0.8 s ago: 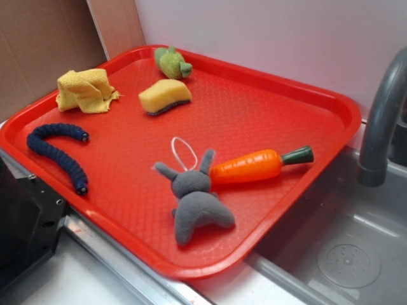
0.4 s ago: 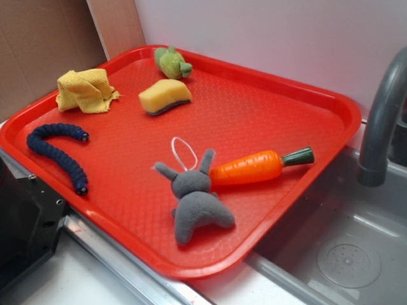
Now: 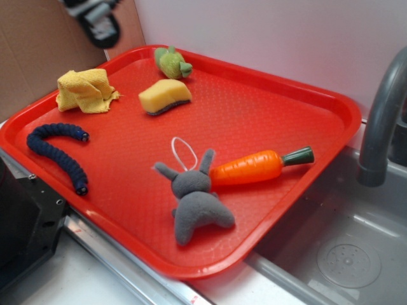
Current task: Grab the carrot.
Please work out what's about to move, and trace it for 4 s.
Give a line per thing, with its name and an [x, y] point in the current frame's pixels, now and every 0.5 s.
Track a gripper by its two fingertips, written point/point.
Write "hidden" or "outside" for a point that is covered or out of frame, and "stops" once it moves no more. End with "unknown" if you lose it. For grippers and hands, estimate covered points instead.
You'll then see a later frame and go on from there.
orange plastic carrot: [257, 167] [257, 167] [257, 167] [257, 167] [257, 167] [254, 162] [249, 110] [197, 44] [141, 29]
robot's right gripper: [91, 22]/[106, 33] [127, 30]/[140, 43] [184, 70]/[192, 85] [244, 105]/[250, 136] [263, 136]/[270, 172] [243, 167]/[248, 196] [234, 119]/[241, 139] [194, 29]/[208, 42] [139, 29]/[159, 41]

